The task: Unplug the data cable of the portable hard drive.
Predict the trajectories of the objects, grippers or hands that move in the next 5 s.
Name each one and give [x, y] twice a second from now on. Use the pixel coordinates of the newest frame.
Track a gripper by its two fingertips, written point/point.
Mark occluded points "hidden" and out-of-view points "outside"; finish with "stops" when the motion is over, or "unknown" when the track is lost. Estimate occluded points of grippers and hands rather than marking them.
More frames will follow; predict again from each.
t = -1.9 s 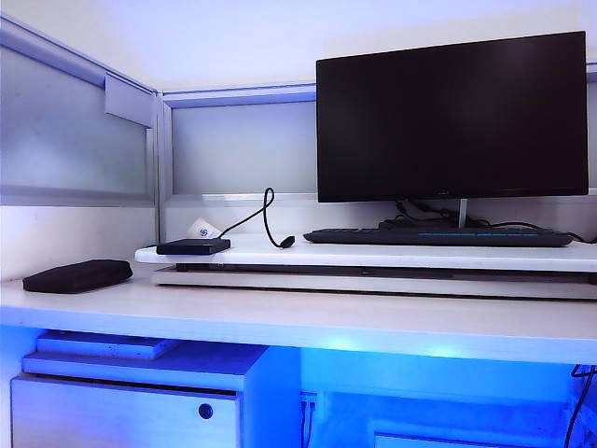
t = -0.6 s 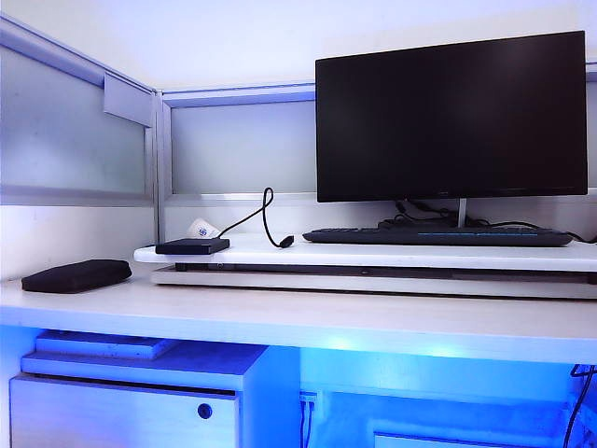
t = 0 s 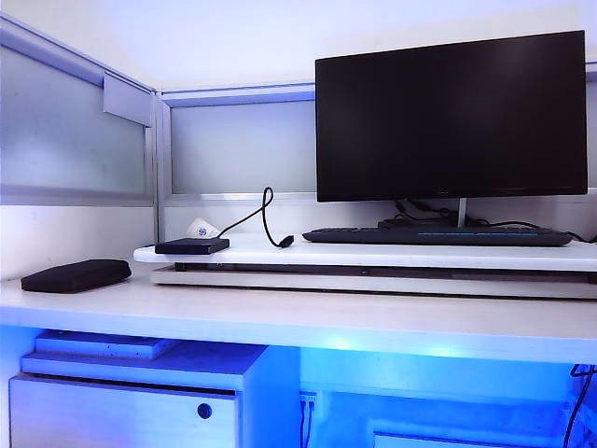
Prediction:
black portable hard drive: [193, 245] [193, 245] [193, 245] [193, 245] [193, 245] [193, 245] [193, 245] [194, 245] [197, 243] [195, 240] [215, 220]
black USB data cable: [262, 217] [262, 217] [262, 217] [262, 217] [262, 217] [262, 217] [262, 217] [263, 216] [267, 216] [263, 217] [287, 216]
robot's left gripper: outside outside [89, 133]/[114, 55] [140, 220]/[167, 158] [160, 265]/[186, 208] [175, 256]/[198, 203] [181, 269]/[204, 219] [182, 262]/[197, 229] [186, 263]/[195, 242] [195, 248]/[199, 237] [214, 226]/[215, 221]
robot's right gripper: outside outside outside [482, 9]/[527, 58] [450, 48]/[494, 93] [402, 58]/[442, 100] [374, 57]/[413, 98] [344, 71]/[383, 110] [329, 57]/[368, 98] [328, 73]/[367, 112] [311, 57]/[347, 96]

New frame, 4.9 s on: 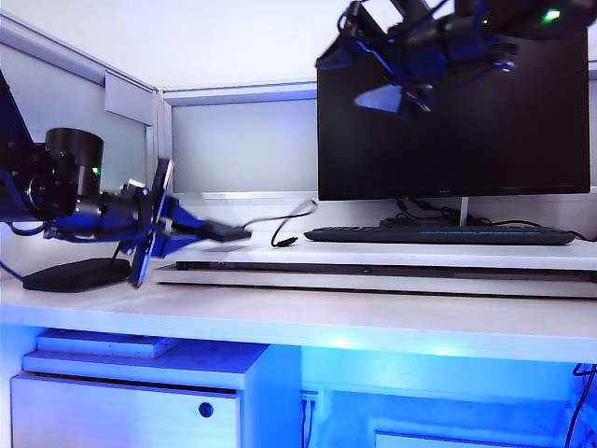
black portable hard drive: [213, 230] [231, 166] [238, 135] [243, 114] [245, 107] [247, 109] [250, 110] [261, 108] [260, 122] [254, 146] [251, 150]
black USB data cable: [284, 220] [309, 191] [318, 171] [327, 162] [331, 159] [329, 155] [332, 152] [379, 151] [457, 160] [522, 183] [533, 226]
robot's left gripper: [211, 234]/[212, 228] [223, 166]/[223, 160] [229, 140]/[228, 133] [234, 115]/[233, 108] [236, 113]/[235, 107] [236, 113]/[235, 106] [244, 115]/[243, 108] [248, 115]/[247, 108] [248, 118]/[246, 111] [248, 149]/[247, 142] [244, 155]/[244, 148]
robot's right gripper: [316, 61]/[352, 99] [277, 75]/[311, 113] [272, 68]/[304, 103] [273, 81]/[303, 112] [281, 80]/[296, 95] [283, 83]/[289, 90] [299, 87]/[300, 88] [353, 84]/[355, 85] [438, 87]/[439, 88] [450, 116]/[482, 136] [455, 180]/[498, 207]

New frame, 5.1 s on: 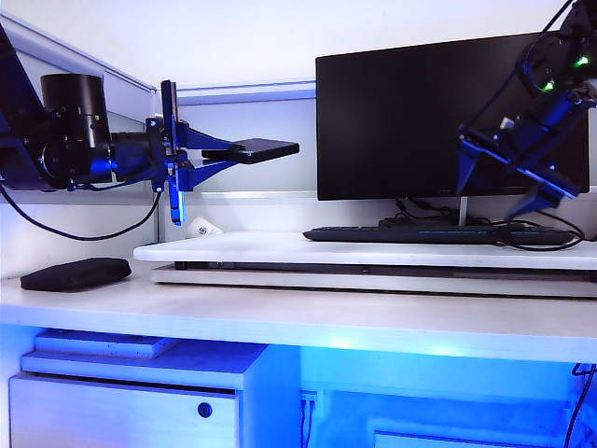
black portable hard drive: [251, 150] [247, 174] [194, 211] [212, 224] [215, 236] stops
robot's left gripper: [244, 155]/[244, 148] [246, 173]/[248, 168] [187, 211]/[192, 210] [170, 233]/[213, 232] [169, 220]/[213, 219] [156, 107]/[199, 102] outside outside outside stops
robot's right gripper: [458, 191]/[502, 218] [485, 236]/[543, 250] [484, 218]/[541, 232] [476, 215]/[532, 231] [472, 212]/[528, 229] [476, 108]/[525, 124] outside outside outside outside outside

